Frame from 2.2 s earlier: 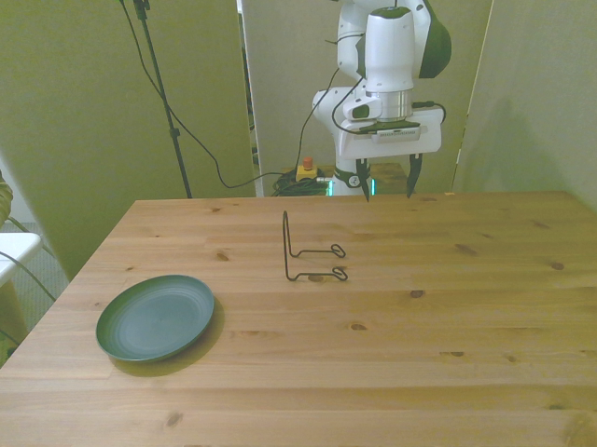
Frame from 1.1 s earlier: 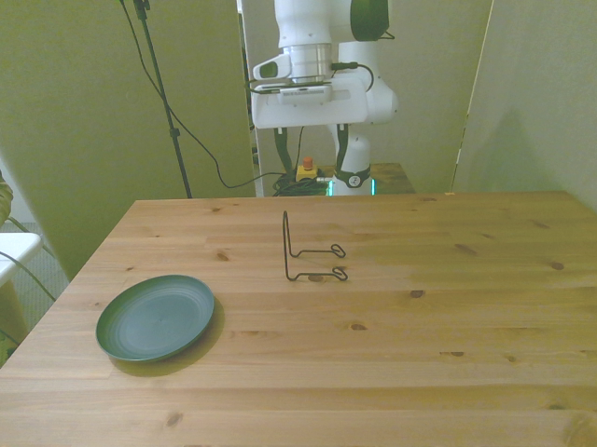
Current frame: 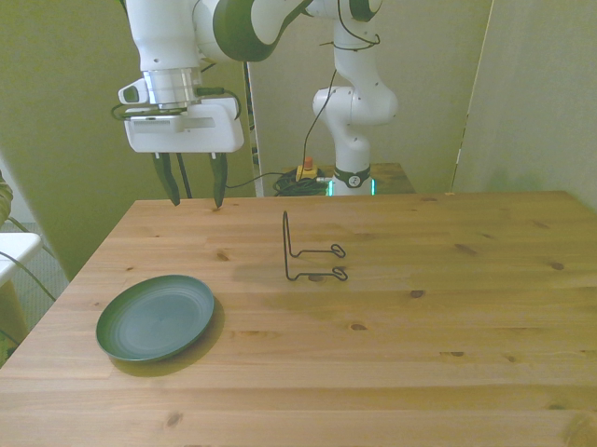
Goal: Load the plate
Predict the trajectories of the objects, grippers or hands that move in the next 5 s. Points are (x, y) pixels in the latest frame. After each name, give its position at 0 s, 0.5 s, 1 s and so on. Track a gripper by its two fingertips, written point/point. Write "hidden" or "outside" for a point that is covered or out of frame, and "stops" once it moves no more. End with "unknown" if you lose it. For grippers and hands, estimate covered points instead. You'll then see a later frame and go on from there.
green plate: (155, 318) (155, 318) (155, 318) (155, 318) (155, 318) (155, 318) (155, 318) (155, 318) (155, 316) (156, 311) (165, 312)
robot gripper: (176, 205)/(218, 207) (161, 243)/(204, 247) (165, 277)/(208, 281) (162, 287)/(206, 292) (152, 291)/(196, 298) (114, 281)/(152, 294) (95, 290)/(131, 304) (102, 301)/(137, 310) (111, 306)/(139, 310) (114, 307)/(128, 309) (120, 308)/(124, 308)

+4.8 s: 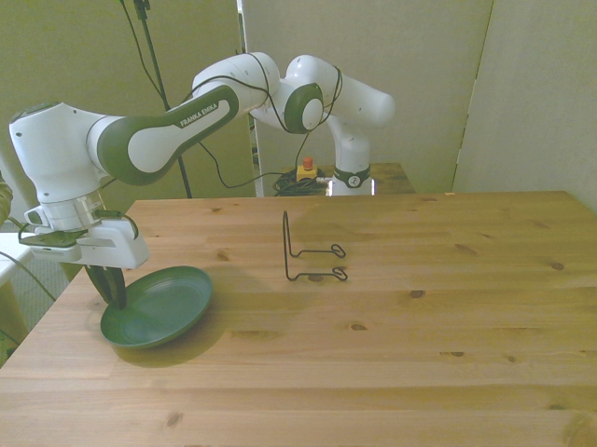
green plate: (157, 307) (177, 318) (197, 288) (230, 232) (258, 214) (286, 196) (313, 178) (321, 180) (327, 183) (316, 192) (309, 200)
robot gripper: (117, 307)/(121, 308) (124, 308)/(129, 308) (141, 264)/(146, 264) (174, 203)/(180, 204) (206, 184)/(212, 184) (238, 165)/(243, 164) (270, 145)/(275, 143) (281, 144)/(287, 142) (289, 145)/(295, 144) (286, 150)/(290, 149) (283, 155)/(288, 155)

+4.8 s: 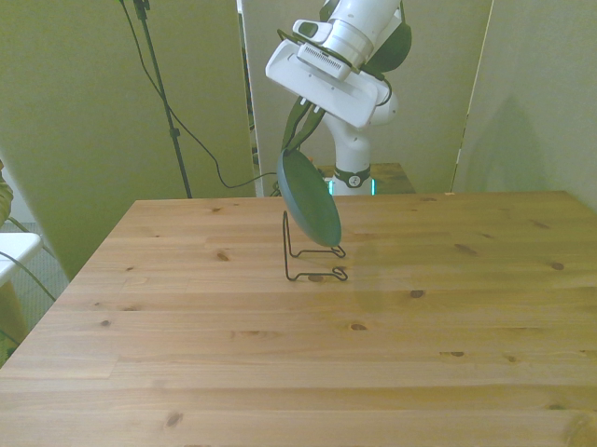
green plate: (309, 198) (309, 203) (309, 209) (312, 209) (316, 209) (316, 206) (304, 206) (296, 207) (293, 208) (298, 218) (305, 225)
robot gripper: (282, 154)/(286, 154) (285, 156)/(290, 156) (289, 158)/(294, 159) (295, 158)/(300, 159) (301, 158)/(305, 159) (303, 154)/(307, 156) (292, 155)/(296, 157) (284, 156)/(287, 157) (279, 156)/(283, 158) (285, 166)/(289, 168) (294, 172)/(298, 174)

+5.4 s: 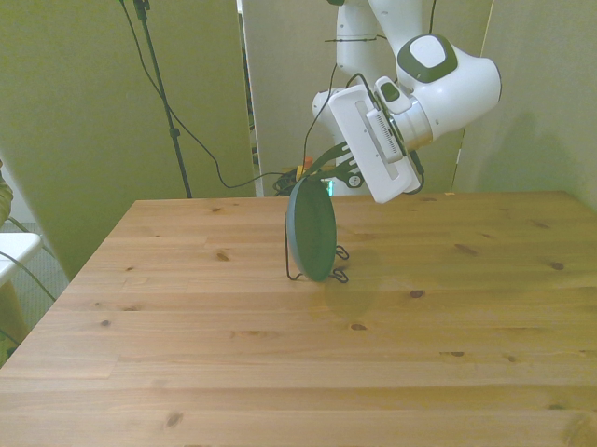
green plate: (311, 229) (309, 224) (313, 225) (321, 231) (323, 228) (327, 222) (331, 226) (336, 227) (337, 220) (335, 215) (330, 224)
robot gripper: (302, 175)/(306, 178) (302, 170)/(305, 173) (307, 171)/(311, 174) (316, 177)/(319, 180) (318, 174)/(321, 177) (321, 169)/(325, 172) (327, 175)/(331, 178) (334, 176)/(337, 179) (335, 170)/(337, 173) (332, 166)/(335, 169) (329, 176)/(332, 179)

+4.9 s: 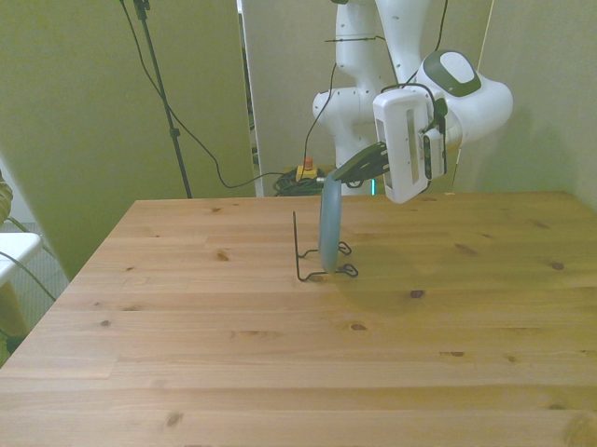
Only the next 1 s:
green plate: (330, 223) (328, 225) (318, 215)
robot gripper: (329, 176)/(332, 179) (329, 178)/(333, 181) (320, 168)/(323, 170)

